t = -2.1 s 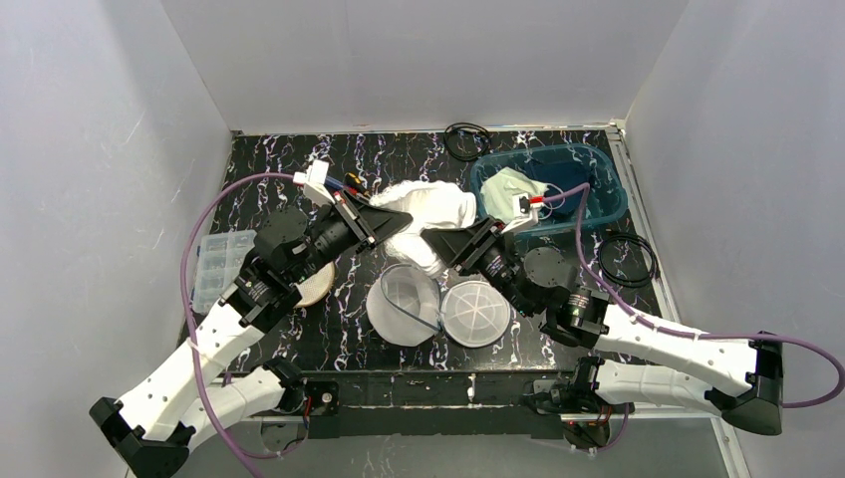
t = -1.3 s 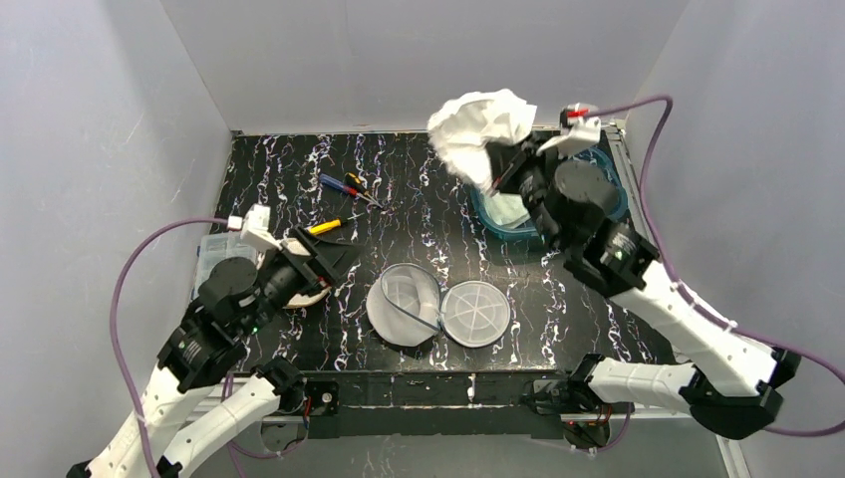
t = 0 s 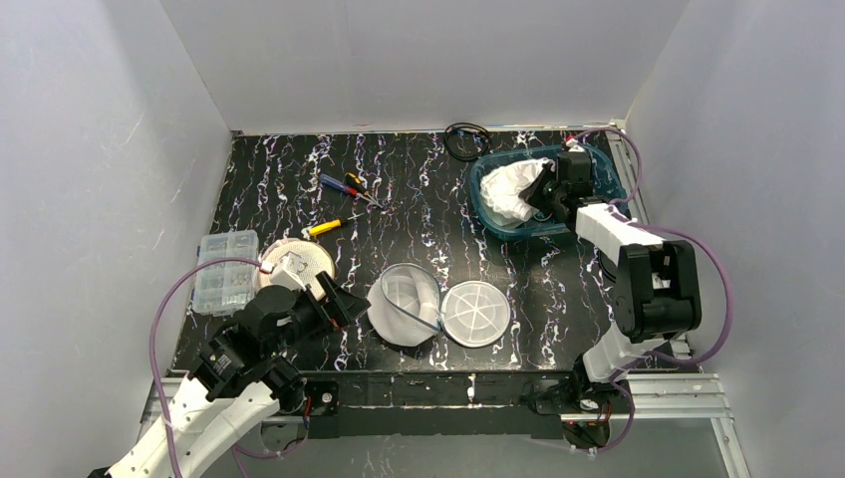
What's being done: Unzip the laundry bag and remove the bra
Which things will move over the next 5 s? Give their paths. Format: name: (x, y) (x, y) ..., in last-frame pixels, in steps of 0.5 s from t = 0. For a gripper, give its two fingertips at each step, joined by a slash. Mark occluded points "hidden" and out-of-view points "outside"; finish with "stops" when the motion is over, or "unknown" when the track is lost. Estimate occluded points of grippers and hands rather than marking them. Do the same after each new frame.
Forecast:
white mesh laundry bag with blue-grey zipper: (436, 308) (436, 308) (436, 308) (436, 308) (436, 308) (436, 308) (436, 308) (434, 309) (442, 293) (448, 280) (443, 286)
robot's left gripper: (342, 315)/(369, 301) (344, 315)/(370, 301) (342, 313)/(369, 301) (343, 310)/(370, 301) (342, 298)/(375, 295) (357, 277)/(391, 280) (377, 277)/(394, 279) (379, 291)/(387, 292) (385, 293)/(387, 293) (411, 287)/(413, 287) (423, 286)/(425, 286)
robot's right gripper: (524, 195)/(524, 195) (515, 202)/(535, 211) (530, 176)/(556, 187) (516, 205)/(531, 211) (489, 177)/(514, 182) (486, 289)/(511, 291) (498, 305)/(520, 308) (500, 309)/(503, 310) (511, 268)/(511, 268) (512, 234)/(512, 234) (462, 255)/(462, 255)

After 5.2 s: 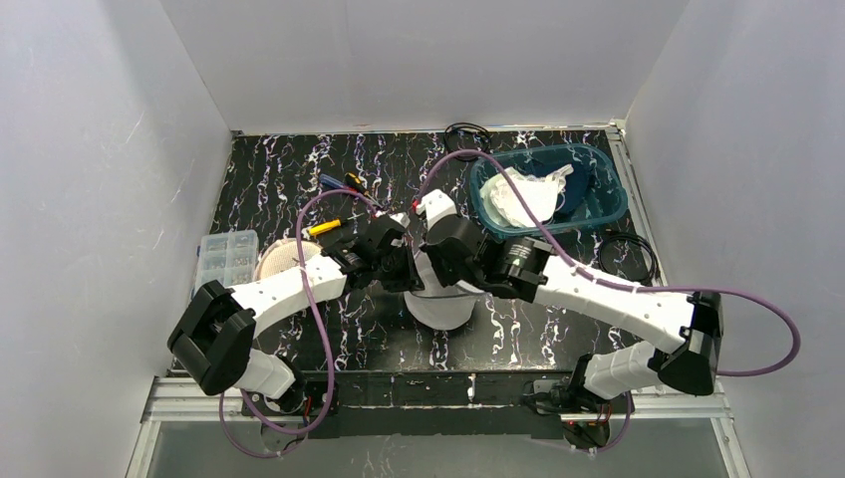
white mesh laundry bag with blue-grey zipper: (441, 289) (435, 292) (434, 293) (435, 292) (437, 290) (437, 290) (436, 290) (426, 302) (425, 307) (438, 300) (451, 294)
robot's left gripper: (422, 287)/(424, 287) (390, 296)/(415, 293) (365, 301)/(393, 297) (377, 299)/(404, 286) (394, 295)/(421, 276) (396, 294)/(424, 271) (398, 294)/(426, 270) (400, 293)/(427, 270) (406, 288)/(420, 277) (414, 286)/(415, 284) (437, 277)/(438, 276)
robot's right gripper: (435, 262)/(435, 262) (426, 280)/(426, 280) (400, 296)/(416, 286) (424, 284)/(449, 271) (444, 270)/(470, 257) (435, 279)/(453, 264) (438, 279)/(440, 277) (429, 292)/(429, 291) (423, 301)/(424, 301) (416, 316)/(433, 293) (453, 258)/(479, 246)

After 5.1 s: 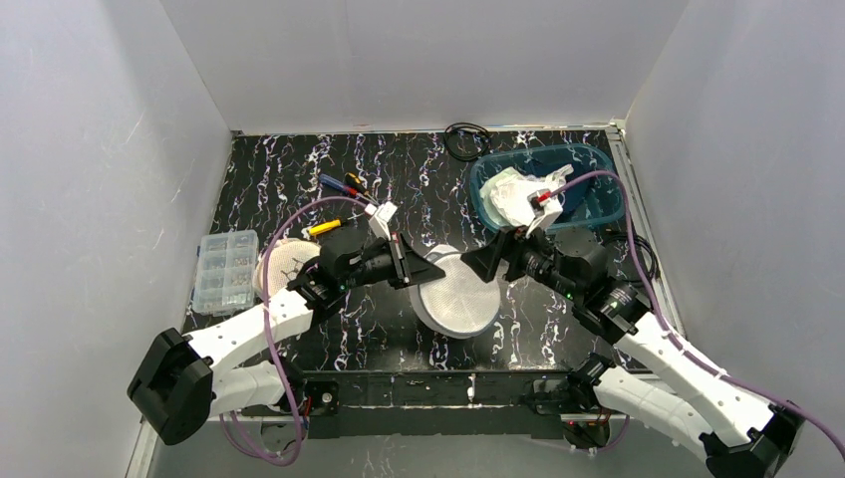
white mesh laundry bag with blue-grey zipper: (454, 292) (457, 289) (452, 296) (450, 306) (445, 311) (438, 305) (436, 304) (435, 302) (431, 300) (414, 297) (408, 292)
robot's left gripper: (443, 273)/(444, 273) (442, 272)/(443, 272) (438, 279)/(439, 278) (426, 292)/(427, 292) (419, 307)/(424, 306) (409, 300)/(429, 297) (385, 292)/(409, 291) (427, 297)/(435, 297) (421, 301)/(426, 300) (407, 299)/(425, 298) (391, 292)/(416, 290)
robot's right gripper: (462, 255)/(488, 247) (472, 285)/(491, 283) (474, 294)/(479, 294) (477, 299)/(481, 299) (479, 315)/(494, 316) (472, 292)/(491, 290) (445, 309)/(456, 307) (440, 305)/(452, 303) (438, 307)/(450, 306) (445, 306)/(470, 304) (438, 309)/(463, 311)

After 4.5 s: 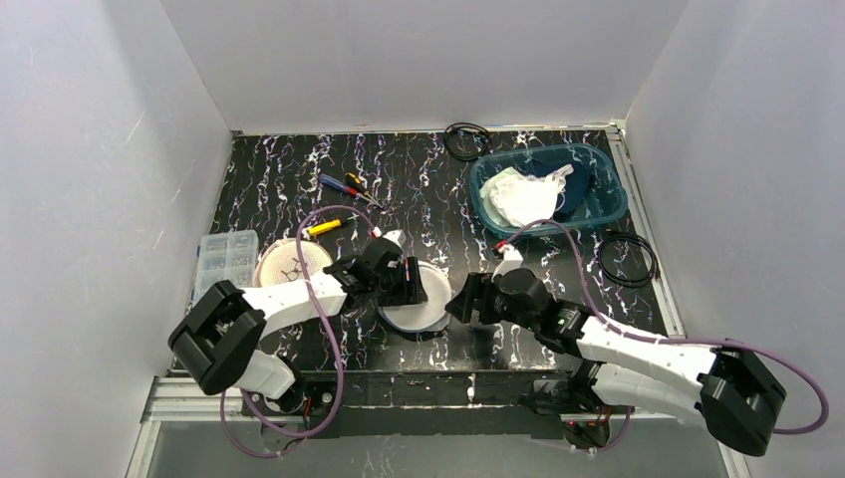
white mesh laundry bag with blue-grey zipper: (413, 297) (407, 291) (402, 286) (404, 233) (405, 191) (404, 181) stops
beige mesh laundry bag with bra symbol: (293, 273) (295, 273) (297, 273) (297, 273) (297, 273) (297, 273) (297, 273) (298, 273) (299, 271) (309, 267) (365, 255)
robot's left gripper: (406, 299)/(426, 298) (388, 292)/(413, 290) (345, 301)/(369, 298) (305, 307)/(333, 301) (280, 307)/(316, 295) (282, 311)/(321, 295) (283, 306)/(313, 278) (292, 304)/(307, 276) (299, 309)/(316, 278) (316, 287)/(318, 283) (365, 253)/(366, 251)
robot's right gripper: (447, 306)/(471, 304) (436, 307)/(460, 310) (426, 295)/(435, 298) (427, 240)/(435, 245) (418, 185)/(435, 194) (395, 185)/(422, 191) (406, 263)/(431, 255) (430, 299)/(452, 288) (439, 297)/(461, 286) (442, 300)/(465, 290) (448, 264)/(477, 249)

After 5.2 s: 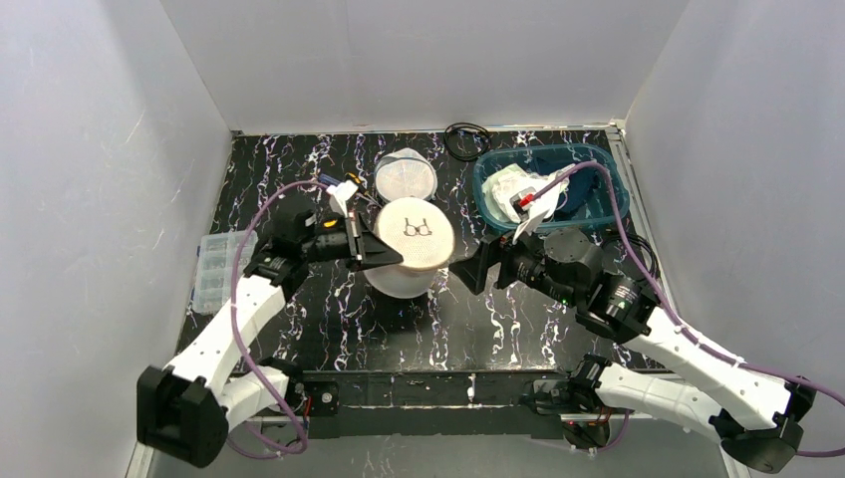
beige mesh laundry bag with bra symbol: (409, 247) (422, 271) (427, 279) (428, 280) (428, 280) (424, 273) (448, 287) (457, 299) (456, 298) (459, 278) (448, 284)
robot's left gripper: (401, 259)/(402, 258) (419, 290)/(421, 289) (411, 293)/(418, 294) (396, 313)/(424, 311) (410, 297)/(444, 287) (411, 276)/(413, 275) (439, 275)/(440, 276) (444, 285)/(444, 286) (442, 287)/(444, 288) (402, 290)/(423, 287) (420, 302)/(442, 285)
robot's right gripper: (451, 263)/(480, 248) (463, 279)/(495, 264) (474, 259)/(496, 259) (480, 253)/(501, 253) (486, 257)/(509, 261) (480, 262)/(502, 265) (475, 257)/(489, 252) (479, 276)/(489, 268) (476, 275)/(476, 275) (481, 250)/(481, 250) (471, 265)/(471, 265)

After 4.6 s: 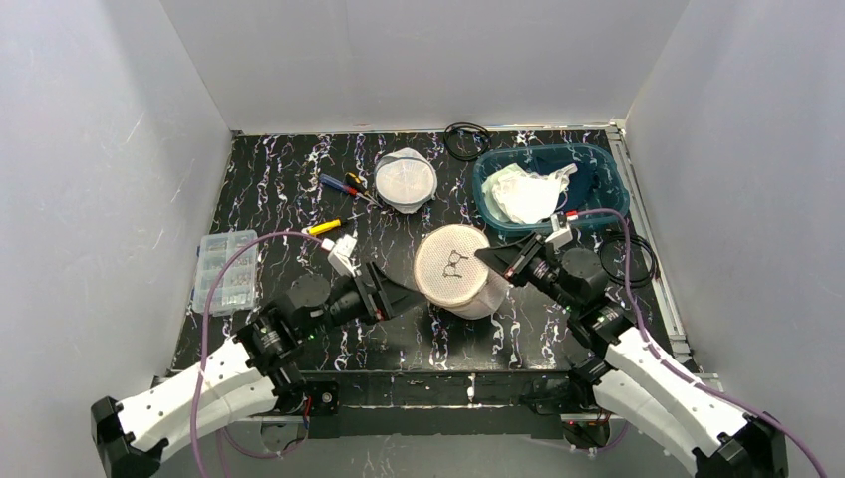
beige mesh laundry bag with bra symbol: (461, 271) (447, 284) (447, 284) (443, 284) (432, 282) (421, 281) (411, 279) (403, 273) stops
robot's left gripper: (405, 299)/(425, 294) (423, 303)/(443, 285) (426, 305)/(443, 289) (432, 289)/(437, 285) (400, 267)/(401, 266) (412, 261)/(413, 259) (400, 257)/(401, 255) (391, 249)/(392, 247) stops
robot's right gripper: (477, 251)/(477, 251) (473, 262)/(473, 262) (478, 263)/(478, 263) (471, 270)/(471, 271) (479, 271)/(501, 270) (446, 304)/(464, 287) (436, 300)/(447, 282) (437, 293)/(445, 277) (434, 288)/(442, 272) (431, 286)/(437, 271) (425, 287)/(431, 275)

